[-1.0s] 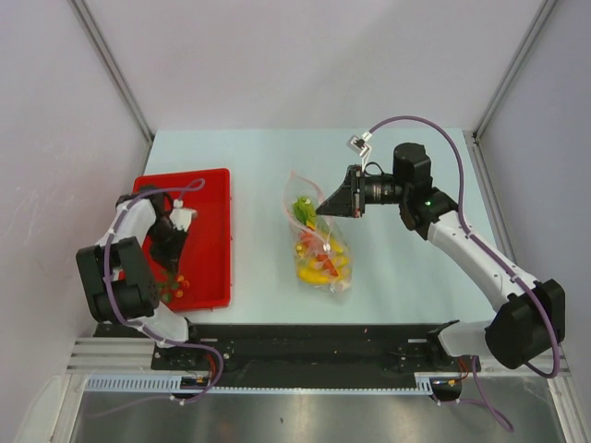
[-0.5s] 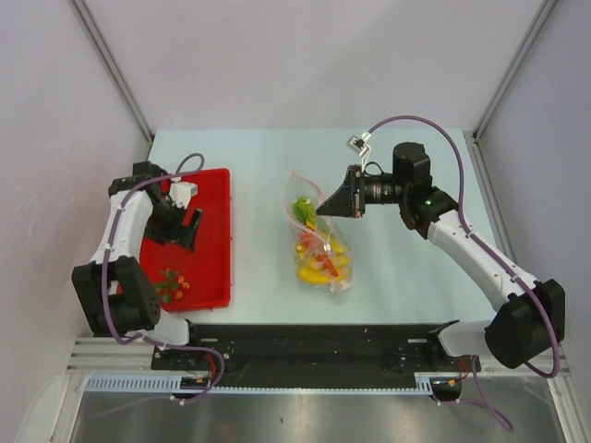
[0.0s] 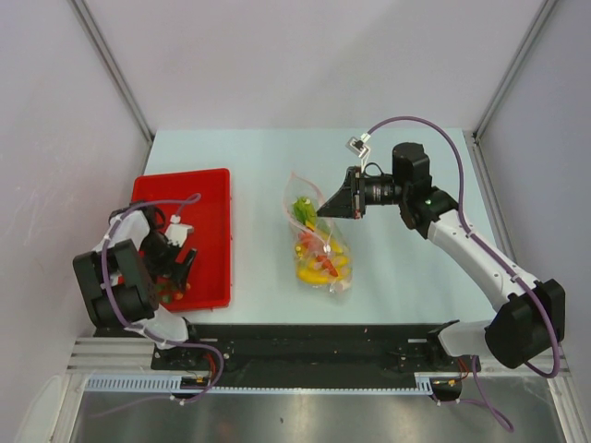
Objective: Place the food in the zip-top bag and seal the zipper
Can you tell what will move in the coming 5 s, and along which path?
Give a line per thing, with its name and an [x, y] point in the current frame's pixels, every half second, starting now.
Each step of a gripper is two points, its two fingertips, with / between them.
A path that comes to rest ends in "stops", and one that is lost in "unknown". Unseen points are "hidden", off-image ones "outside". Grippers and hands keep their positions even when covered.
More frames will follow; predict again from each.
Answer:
small orange-red fruit cluster with green leaves: [172, 287] [177, 267] [215, 186] [289, 184] [316, 209] [326, 247] [332, 266] [335, 269] [336, 263] [340, 257] [344, 256]
clear zip-top bag with toy food: [319, 238] [319, 238] [319, 238] [320, 238] [324, 238] [324, 240] [320, 247] [317, 256] [320, 260] [324, 255] [325, 256]
robot's left gripper: [158, 284]/[184, 291] [180, 270]/[180, 270] [223, 186]/[223, 186] [303, 187]/[303, 187] [323, 211]/[323, 211] [298, 209]/[317, 233] [294, 225]/[294, 253] [313, 267]/[313, 267] [329, 260]/[329, 260] [339, 248]/[339, 248] [341, 252]/[341, 252]
robot's right gripper: [317, 213]/[317, 213] [318, 213]/[318, 213] [318, 213]/[318, 213] [320, 211]/[320, 211] [322, 207]/[322, 207] [325, 211]/[325, 211] [317, 224]/[317, 224] [310, 233]/[310, 233] [351, 206]/[360, 180] [371, 250]/[379, 225] [362, 242]/[367, 226]

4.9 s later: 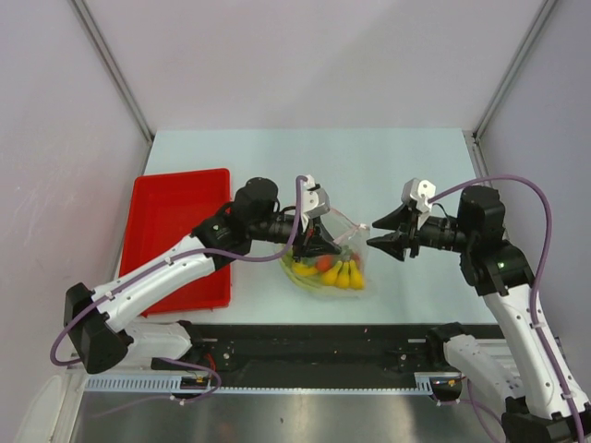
small orange-red fruit cluster with green leaves: [344, 256] [344, 257] [342, 258] [344, 258] [346, 257] [352, 255] [358, 248] [361, 240] [353, 207] [356, 177] [356, 223]
clear zip-top bag with toy food: [325, 256] [323, 257] [317, 260] [316, 262] [319, 262] [324, 263] [333, 258] [337, 245] [333, 209] [338, 175] [338, 216]
robot's left gripper: [341, 251]/[341, 251] [341, 252]/[341, 252] [333, 207]/[335, 235] [359, 222]/[358, 241] [359, 234]/[359, 235] [352, 234]/[352, 234] [321, 231]/[321, 231] [271, 222]/[271, 222] [274, 168]/[274, 168] [286, 185]/[286, 185] [292, 259]/[293, 267]
robot's right gripper: [367, 240]/[372, 225] [353, 242]/[353, 242] [355, 240]/[355, 240] [355, 240]/[355, 240] [356, 239]/[356, 239] [365, 234]/[365, 234] [373, 226]/[373, 226] [383, 217]/[383, 217] [378, 167]/[378, 167] [369, 181]/[369, 181] [367, 270]/[370, 252]

